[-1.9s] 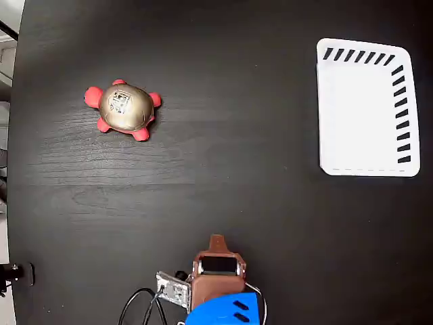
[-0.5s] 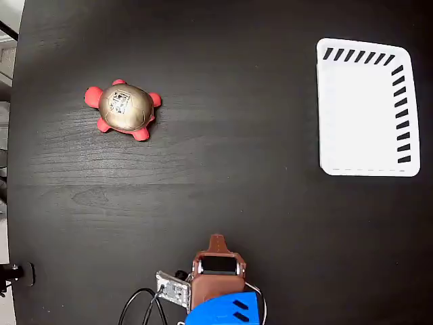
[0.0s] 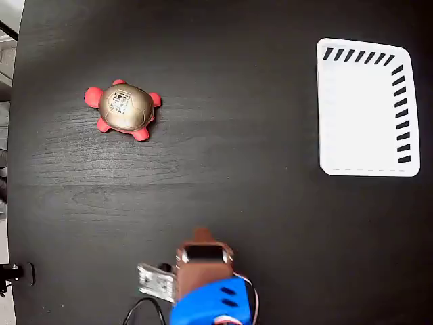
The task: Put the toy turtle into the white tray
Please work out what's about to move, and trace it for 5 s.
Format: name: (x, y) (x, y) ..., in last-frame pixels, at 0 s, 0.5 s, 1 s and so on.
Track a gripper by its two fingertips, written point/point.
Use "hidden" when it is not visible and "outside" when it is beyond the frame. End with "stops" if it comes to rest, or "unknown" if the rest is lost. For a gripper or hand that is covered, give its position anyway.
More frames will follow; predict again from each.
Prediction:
brown robot gripper: (202, 227)/(202, 233) (175, 179)/(176, 185) (143, 140)/(142, 156) (131, 110)/(125, 144) (135, 90)/(123, 140) (138, 80)/(124, 138) (133, 83)/(119, 139) (134, 83)/(120, 139) (133, 88)/(120, 139) (132, 94)/(120, 139) (132, 96)/(120, 140)

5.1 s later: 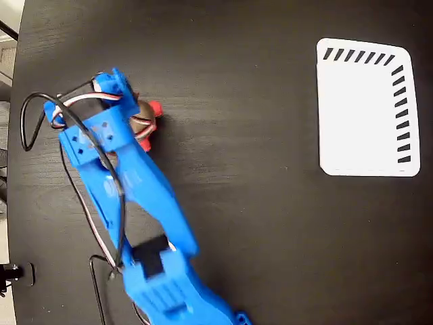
red toy turtle with gold shell: (122, 117) (177, 101) (324, 87) (391, 104) (369, 111) (369, 110) (365, 104) (362, 104) stops
brown robot gripper: (133, 96)/(120, 141) (186, 85)/(172, 132) (336, 78)/(310, 117) (406, 95)/(373, 128) (384, 101)/(357, 129) (383, 99)/(356, 128) (396, 88)/(354, 128) (399, 82)/(351, 127) (382, 84)/(343, 122) (275, 104)/(260, 127) (207, 161)/(206, 169)

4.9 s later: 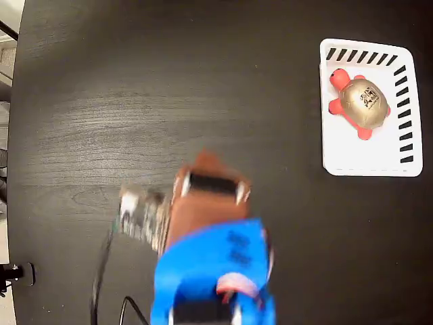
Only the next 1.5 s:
brown robot gripper: (206, 151)/(206, 160) (211, 218)/(211, 224) (214, 232)/(214, 237) (214, 233)/(214, 237)

